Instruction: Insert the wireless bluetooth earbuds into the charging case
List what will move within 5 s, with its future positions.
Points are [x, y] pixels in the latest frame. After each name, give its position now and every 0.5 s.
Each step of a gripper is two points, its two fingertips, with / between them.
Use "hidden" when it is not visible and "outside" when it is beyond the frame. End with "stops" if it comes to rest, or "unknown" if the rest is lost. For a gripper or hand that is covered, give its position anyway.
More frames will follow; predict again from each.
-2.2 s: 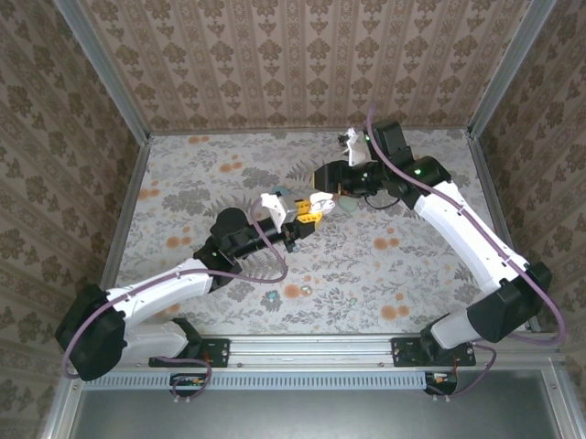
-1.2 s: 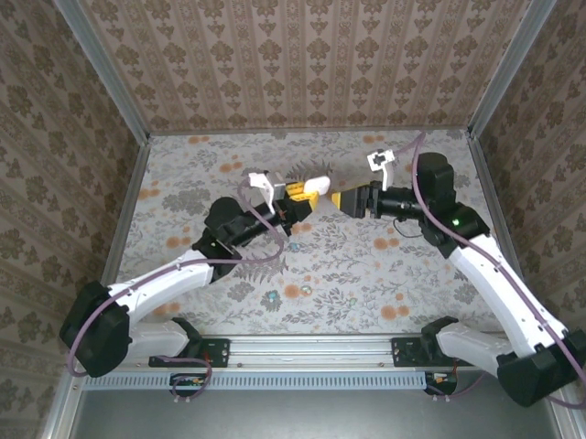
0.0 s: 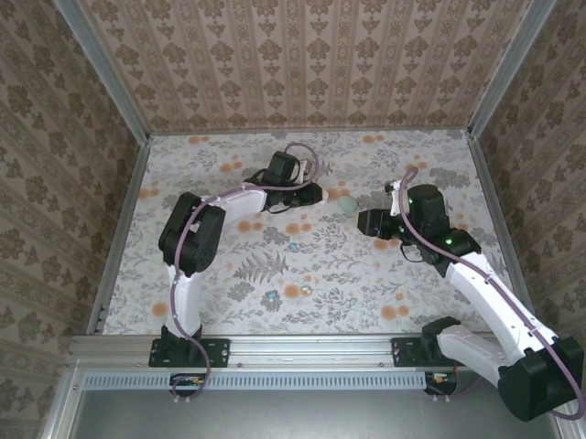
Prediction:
mint green charging case: [347, 203] hidden hidden hidden hidden hidden [336, 205] [338, 205] [335, 203] [328, 197] [321, 191]
robot's left gripper: [318, 197]/[321, 197] [317, 203]/[322, 201] [299, 201]/[312, 198] [276, 201]/[290, 199] [250, 209]/[266, 208] [253, 208]/[269, 207] [285, 191]/[299, 190] [316, 197]/[330, 198] [327, 199]/[334, 201] [328, 204]/[332, 204] [313, 192]/[315, 190]
robot's right gripper: [359, 217]/[374, 216] [357, 223]/[372, 224] [348, 207]/[366, 203] [345, 213]/[361, 201] [343, 212]/[355, 202] [344, 219]/[352, 214] [334, 216]/[342, 206] [331, 215]/[338, 204] [329, 215]/[336, 204] [328, 216]/[335, 205] [333, 212]/[348, 189]

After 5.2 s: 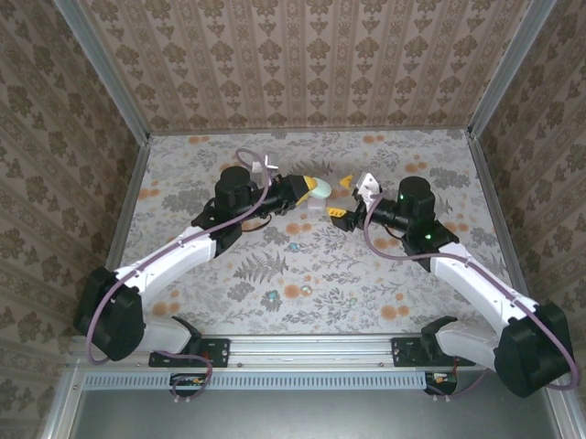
robot's left gripper: [313, 188]/[314, 185] [313, 182]/[315, 179] [314, 181]/[316, 178] [312, 181]/[314, 179] [298, 186]/[307, 201] [300, 187]/[307, 208] [304, 191]/[308, 204] [306, 189]/[310, 204] [306, 192]/[310, 203] [307, 192]/[311, 203] [311, 198]/[314, 209]
robot's right gripper: [327, 208]/[340, 184] [319, 198]/[327, 177] [319, 192]/[326, 175] [320, 190]/[325, 178] [318, 196]/[318, 185] [316, 200]/[315, 189] [313, 200]/[312, 189] [312, 200]/[311, 189] [313, 203]/[312, 187] [316, 199]/[316, 183] [315, 186]/[319, 171]

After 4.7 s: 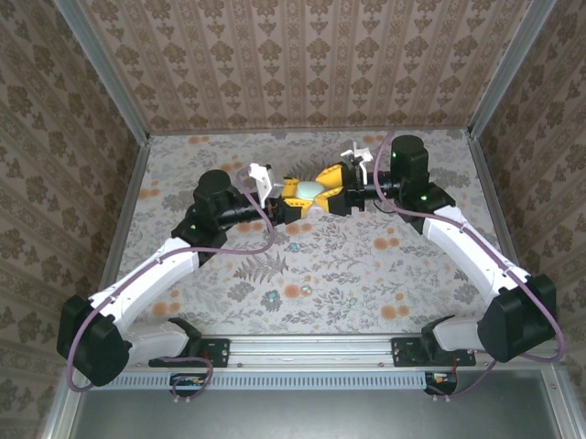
mint green charging case: [309, 190] [310, 192] [297, 192] [279, 194] [276, 194] [276, 194] [277, 194] [277, 194] [272, 194] stops
mint green earbud: [353, 301] [353, 301] [353, 301] [353, 301] [353, 301] [353, 302] [345, 301] [334, 297] stops
robot's left gripper: [307, 191]/[311, 202] [311, 198]/[314, 209] [296, 194]/[303, 203] [277, 200]/[285, 208] [274, 200]/[282, 208] [274, 200]/[281, 208] [275, 200]/[282, 208] [274, 200]/[282, 207] [270, 198]/[278, 206] [267, 201]/[275, 208] [266, 201]/[274, 209]
robot's right gripper: [316, 197]/[317, 181] [315, 183]/[321, 169] [336, 178]/[347, 170] [353, 271]/[366, 275] [351, 303]/[364, 308] [347, 300]/[357, 306] [337, 294]/[346, 298] [330, 288]/[340, 292] [331, 294]/[342, 296] stops

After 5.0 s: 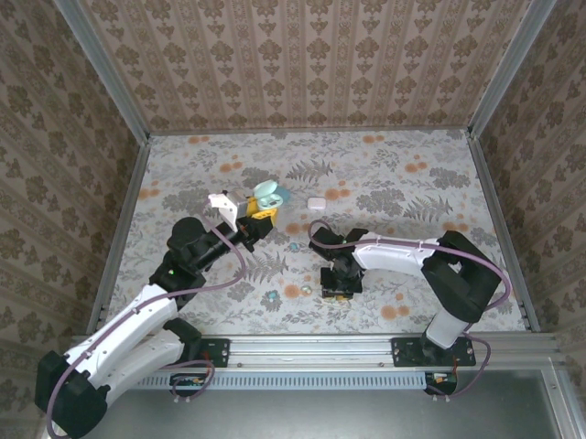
mint green charging case: [268, 195] [268, 195] [266, 194] [268, 196] [278, 201] [289, 206] [299, 210] [299, 210] [297, 208] [286, 198] [267, 194]
mint green earbud: [337, 299] [333, 291] [320, 269] [313, 246] [310, 234] [307, 224] [305, 216] [304, 216] [303, 214] [291, 204] [273, 199]
robot's left gripper: [266, 201]/[274, 209] [266, 201]/[274, 209] [265, 201]/[273, 208] [264, 201]/[272, 208] [283, 211]/[289, 220] [295, 214]/[300, 225] [297, 214]/[302, 225] [297, 213]/[302, 224] [297, 212]/[301, 223] [287, 202]/[293, 212] [264, 199]/[273, 207]
robot's right gripper: [329, 297]/[338, 298] [331, 297]/[337, 297] [318, 267]/[322, 269] [310, 245]/[313, 248] [318, 209]/[320, 211] [312, 212]/[315, 212] [308, 210]/[311, 210] [306, 209]/[308, 209] [305, 208]/[310, 207] [316, 204]/[324, 203] [319, 243]/[330, 244]

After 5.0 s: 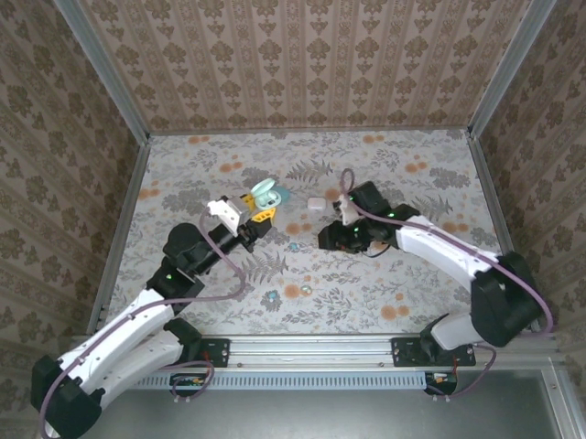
mint green charging case: [266, 194] [260, 197] [255, 195] [253, 195] [251, 196] [251, 196] [255, 196] [258, 196] stops
mint green earbud: [272, 198] [267, 202] [263, 199] [260, 200] [258, 201] [258, 201] [262, 200] [265, 201] stops
mint green earbud: [307, 290] [307, 290] [307, 290] [307, 290] [307, 290] [312, 289] [352, 273] [358, 271] [356, 272] [353, 272] [351, 272]
robot's left gripper: [263, 199]/[272, 207] [258, 201]/[267, 210] [253, 199]/[263, 207] [250, 199]/[260, 207] [249, 200]/[259, 208] [249, 200]/[259, 208] [251, 200]/[261, 208] [255, 201]/[264, 209] stops
robot's right gripper: [318, 246]/[329, 248] [303, 260]/[315, 259] [301, 262]/[313, 261] [296, 282]/[308, 277] [300, 291]/[311, 285] [306, 289]/[312, 285] [342, 269]/[349, 267] [348, 268]/[357, 268] [341, 269]/[350, 269] stops

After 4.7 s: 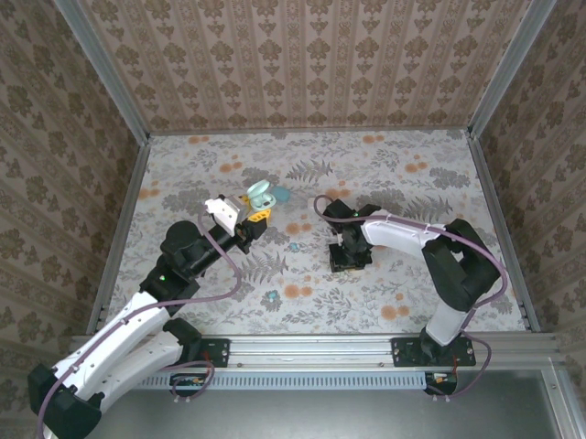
mint green charging case: [261, 196] [261, 196] [261, 196] [270, 199] [279, 202] [290, 207] [301, 211] stops
mint green earbud: [268, 201] [268, 201] [268, 201] [277, 204] [285, 208] [296, 212] [306, 217] hidden hidden hidden hidden
mint green earbud: [352, 272] [350, 273] [350, 273] hidden hidden hidden [308, 209] [298, 213] stops
robot's left gripper: [258, 201]/[267, 209] [258, 201]/[267, 209] [258, 201]/[267, 209] [260, 201]/[269, 209] [269, 203]/[278, 211] [288, 213]/[295, 221] [299, 214]/[305, 224] [302, 213]/[308, 223] [302, 213]/[308, 223] [302, 211]/[309, 221] [302, 209]/[309, 218]
robot's right gripper: [338, 270]/[348, 269] [339, 272]/[347, 271] [340, 273]/[347, 272] [338, 262]/[344, 261] [345, 231]/[350, 232] [330, 209]/[334, 211] [306, 210]/[309, 211] [298, 211]/[302, 212] [298, 209]/[302, 210] [298, 207]/[302, 208] [298, 204]/[302, 206]

